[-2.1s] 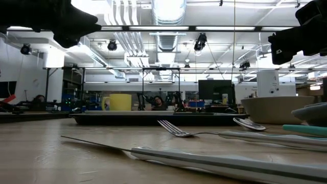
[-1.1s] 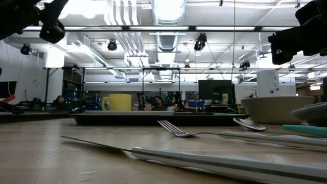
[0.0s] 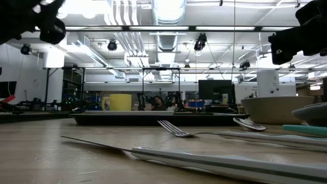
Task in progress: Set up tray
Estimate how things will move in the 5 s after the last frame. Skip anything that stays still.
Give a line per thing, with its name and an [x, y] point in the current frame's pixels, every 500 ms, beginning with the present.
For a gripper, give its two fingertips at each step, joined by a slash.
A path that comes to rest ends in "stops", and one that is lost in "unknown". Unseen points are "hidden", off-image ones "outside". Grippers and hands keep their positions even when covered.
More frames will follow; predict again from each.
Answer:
robot's left gripper: outside [67, 17]/[59, 11] [68, 31]/[60, 27] [68, 24]/[60, 20] [68, 31]/[60, 27] [68, 33]/[61, 29] stops
robot's right gripper: [273, 37]/[269, 40] [273, 37]/[269, 40] [273, 37]/[269, 40] [273, 37]/[269, 40] [273, 37]/[269, 40] [273, 37]/[269, 40] [273, 37]/[269, 40] [272, 31]/[268, 34] [272, 24]/[268, 25] outside outside

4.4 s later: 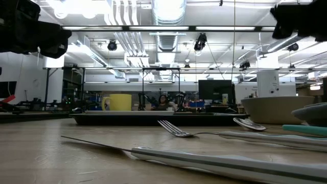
robot's right gripper: [273, 8]/[270, 10] outside outside outside [247, 27]/[248, 28] [250, 49]/[250, 48] [264, 70]/[263, 68] [265, 68]/[263, 69] [270, 72]/[266, 72] [289, 93]/[281, 91] [289, 103]/[283, 101]

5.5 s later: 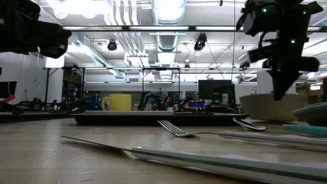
beige bowl: [273, 107] [234, 82] [180, 80] [153, 93] [134, 101] [131, 102] [131, 102] stops
robot's right gripper: [277, 99]/[277, 99] [240, 74]/[240, 74] [188, 72]/[188, 72] [154, 89]/[154, 89] [139, 91]/[139, 91] [139, 97]/[139, 97] [139, 97]/[139, 97] [140, 97]/[140, 97] [141, 98]/[140, 97] [145, 93]/[144, 91] [154, 94]/[154, 94]

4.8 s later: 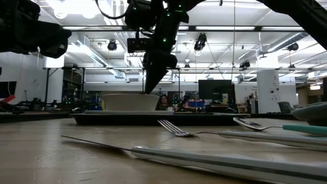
robot's right gripper: [148, 92]/[147, 91] [172, 97]/[173, 96] [181, 95]/[182, 95] [184, 92]/[186, 92] [196, 85]/[197, 85] [218, 48]/[219, 48] [324, 32]/[317, 33] outside outside outside outside

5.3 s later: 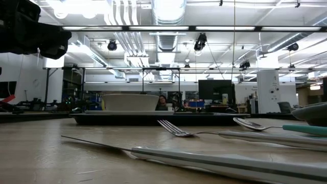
gray cloth napkin: [319, 114] [317, 110] [293, 90] [260, 88] [231, 85] [202, 98] [199, 102] [205, 104] [208, 105] [214, 105] [217, 107]
robot's right gripper: outside outside [291, 68]/[291, 68] [259, 62]/[259, 62] [235, 62]/[235, 62] [203, 89]/[203, 89] [200, 98]/[200, 98] [214, 106]/[214, 106] [215, 106]/[215, 106] [231, 105]/[230, 107] [224, 102]/[223, 105]

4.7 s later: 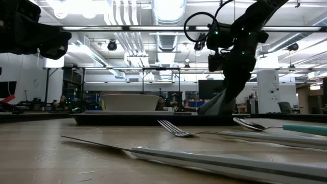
gray cloth napkin: [217, 105] [217, 109] [216, 113] [216, 114] [216, 114] [215, 114] [213, 114] [210, 114] [207, 114] stops
robot's right gripper: [226, 103]/[226, 106] [230, 103]/[228, 106] [220, 85]/[216, 89] [213, 77]/[210, 81] [208, 100]/[208, 102] [204, 112]/[204, 113] [203, 120]/[203, 121] [199, 118]/[199, 118] [201, 122]/[201, 122] stops

